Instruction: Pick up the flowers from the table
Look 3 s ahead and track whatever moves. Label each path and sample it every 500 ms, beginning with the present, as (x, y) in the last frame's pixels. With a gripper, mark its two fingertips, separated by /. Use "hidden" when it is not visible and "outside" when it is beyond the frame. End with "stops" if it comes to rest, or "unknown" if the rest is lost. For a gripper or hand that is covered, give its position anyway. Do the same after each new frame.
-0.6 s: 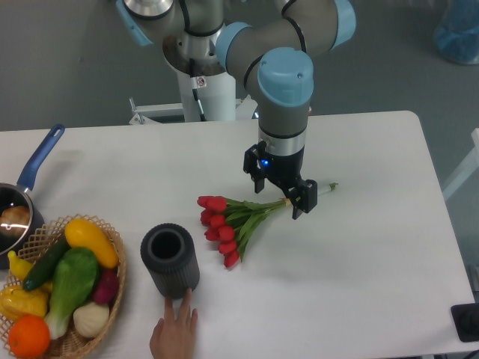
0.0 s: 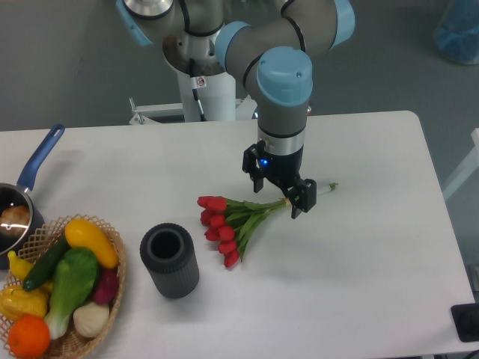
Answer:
bunch of red tulips: (243, 218) (243, 218) (243, 218) (243, 218) (248, 226) (257, 220) (275, 204)
gripper: (294, 215)/(260, 191) (284, 214)/(252, 190) (265, 222)/(237, 195) (261, 230)/(237, 202) (252, 234)/(239, 217) (254, 220)/(253, 220) (280, 207)/(278, 206)

